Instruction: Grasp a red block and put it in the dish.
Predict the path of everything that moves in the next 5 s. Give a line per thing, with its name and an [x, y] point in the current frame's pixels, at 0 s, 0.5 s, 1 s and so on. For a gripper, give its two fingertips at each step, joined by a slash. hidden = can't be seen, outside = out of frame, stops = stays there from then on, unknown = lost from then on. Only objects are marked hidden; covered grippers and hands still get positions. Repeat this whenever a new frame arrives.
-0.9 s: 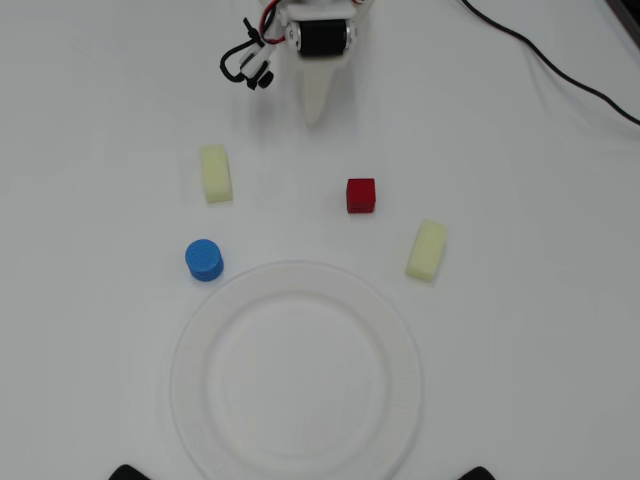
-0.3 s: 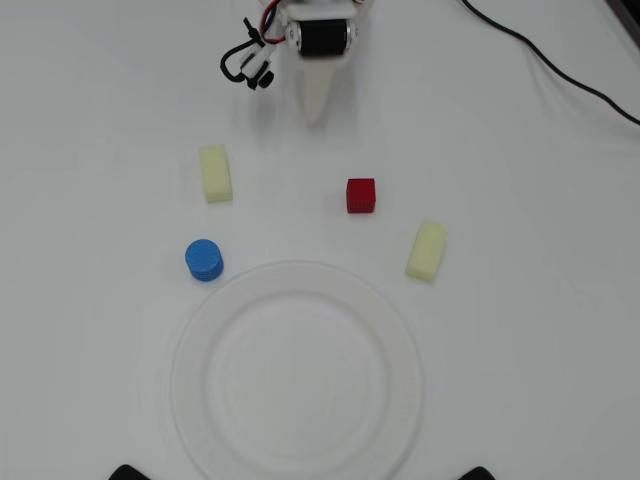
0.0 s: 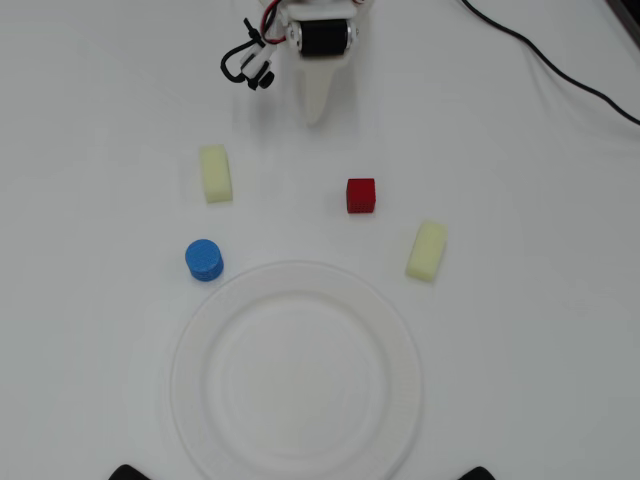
red block: [361, 195] [361, 195] [361, 195] [361, 195] [361, 195] [359, 196] [341, 215] [304, 283] [290, 328] [293, 351] [295, 374]
white robot gripper: [312, 124]/[310, 120] [310, 99]/[309, 96] [346, 144]/[343, 139] [364, 195]/[359, 178] [376, 223]/[364, 191] [372, 220]/[362, 193] [355, 235]/[346, 212] [320, 302]/[313, 275] [301, 343]/[298, 314] [297, 346]/[295, 316] [292, 349]/[292, 318]

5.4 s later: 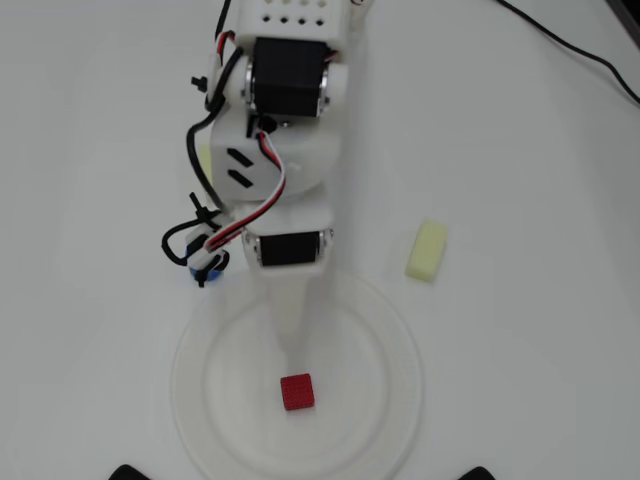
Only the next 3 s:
white robot gripper: [289, 351]/[289, 319] [304, 244]/[301, 204] [329, 150]/[317, 106] [338, 157]/[318, 121] [344, 154]/[326, 132] [337, 141]/[325, 127] [330, 129]/[324, 122]

